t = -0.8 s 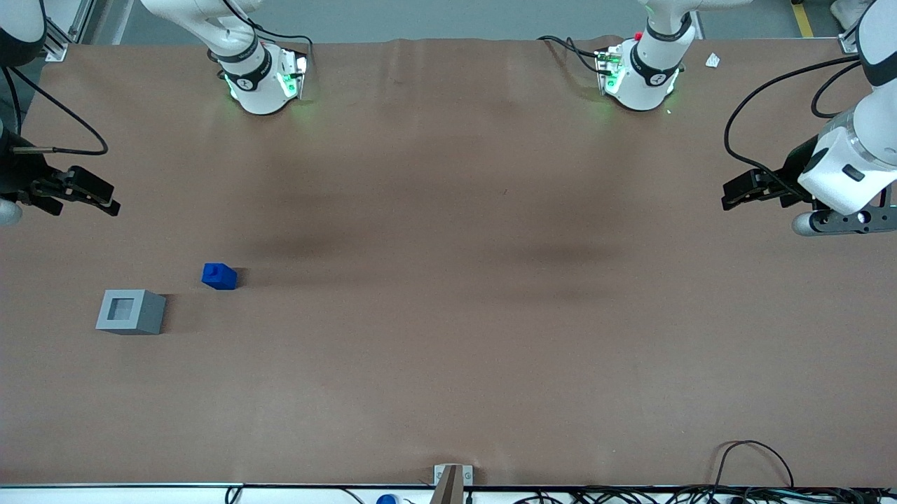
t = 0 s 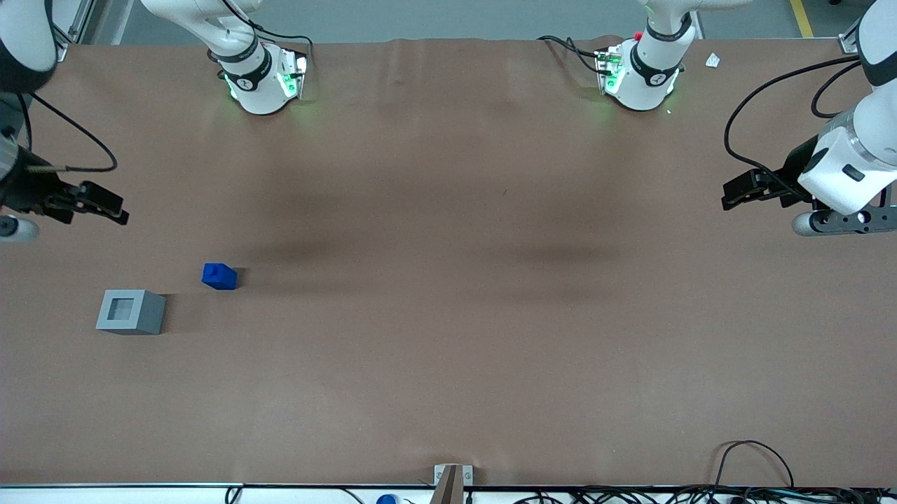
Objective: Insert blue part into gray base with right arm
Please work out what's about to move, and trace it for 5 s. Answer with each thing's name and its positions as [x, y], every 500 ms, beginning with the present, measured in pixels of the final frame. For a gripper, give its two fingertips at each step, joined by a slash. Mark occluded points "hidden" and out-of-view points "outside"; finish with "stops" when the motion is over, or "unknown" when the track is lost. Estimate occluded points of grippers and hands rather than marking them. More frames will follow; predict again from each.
blue block part: [220, 276] [220, 276] [220, 276] [220, 276] [220, 276] [195, 275] [125, 288] [116, 293] [114, 296] stops
gripper: [75, 219]/[125, 220] [129, 256]/[173, 257] [172, 268]/[209, 269] [194, 279]/[223, 280] [205, 280]/[225, 280] [187, 277]/[207, 278] [100, 292]/[123, 295] [81, 301]/[104, 303] [82, 299]/[104, 301] [93, 304]/[115, 306] [95, 307]/[116, 308]

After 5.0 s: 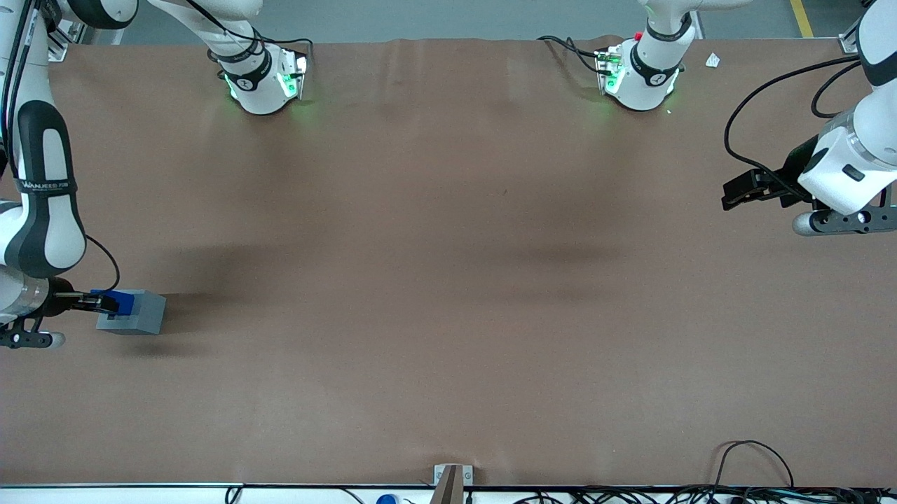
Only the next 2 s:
gripper: [95, 307]/[116, 308] [94, 311]/[116, 312] [97, 314]/[118, 314] [84, 317]/[124, 318] [49, 302]/[97, 303]

